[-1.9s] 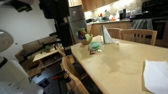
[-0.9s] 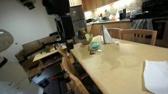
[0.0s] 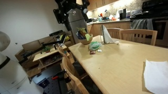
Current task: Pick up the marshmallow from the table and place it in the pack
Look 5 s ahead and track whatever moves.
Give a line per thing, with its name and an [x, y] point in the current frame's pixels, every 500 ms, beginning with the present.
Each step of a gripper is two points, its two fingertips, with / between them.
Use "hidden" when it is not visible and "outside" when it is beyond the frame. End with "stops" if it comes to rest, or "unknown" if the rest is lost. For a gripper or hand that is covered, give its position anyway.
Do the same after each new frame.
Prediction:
gripper: [87, 21]/[71, 30] [89, 18]/[73, 28] [88, 12]/[75, 23] [86, 6]/[77, 16] [86, 1]/[81, 13] [84, 9]/[77, 18] [83, 11]/[76, 19] [85, 10]/[78, 15] [90, 16]/[84, 19] [91, 17]/[85, 20] [94, 23]/[88, 25]

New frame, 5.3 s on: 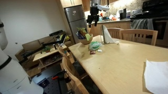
gripper: [95, 26]/[90, 28] [101, 29]/[96, 31] [103, 32]/[99, 34] [103, 32]/[99, 34] [101, 37]/[97, 38] [102, 41]/[98, 43] [101, 44]/[98, 46] [101, 45]/[98, 46] [100, 49]/[96, 50] [100, 50]/[97, 52] [101, 49]/[97, 51]

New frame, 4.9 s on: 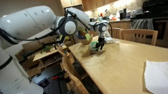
gripper: [101, 50]/[97, 51] [102, 50]/[98, 51] [102, 50]/[98, 52] [101, 52]/[97, 53] [102, 51]/[97, 53] [102, 50]/[97, 52] [105, 50]/[100, 52] [107, 50]/[103, 52] [106, 47]/[103, 51] [104, 48]/[102, 51] [103, 50]/[100, 53]

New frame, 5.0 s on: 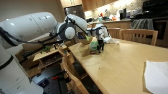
gripper: [103, 50]/[100, 53] [102, 51]/[100, 52] [101, 52]/[100, 52] [100, 51]/[100, 52] [100, 51]/[99, 51] [100, 51]/[100, 51] [101, 51]/[100, 51] [101, 51]/[100, 51] [99, 50]/[98, 51] [99, 51]/[98, 51] [101, 52]/[101, 52]

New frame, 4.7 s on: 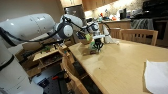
white marshmallow: [99, 51] [100, 51] [95, 51] [95, 50] [98, 49] [100, 49] [99, 49] stops
gripper: [100, 51]/[99, 51] [101, 52]/[100, 52] [95, 51]/[94, 51] [94, 50]/[94, 50] [99, 48]/[98, 48] [100, 49]/[100, 49] [100, 49]/[99, 50] [99, 50]/[99, 50] stops

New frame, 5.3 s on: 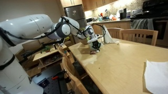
white marshmallow: [99, 50] [99, 50] [99, 50] [99, 49] [97, 49] [96, 50] [98, 51] [98, 52] hidden hidden hidden
gripper: [99, 51]/[99, 51] [99, 51]/[99, 51] [99, 50]/[99, 51] [99, 49]/[99, 50] [97, 49]/[97, 49] [96, 50]/[96, 50] [99, 51]/[99, 51] [98, 52]/[98, 52] [98, 50]/[97, 50] [97, 44]/[96, 45] [97, 45]/[96, 46]

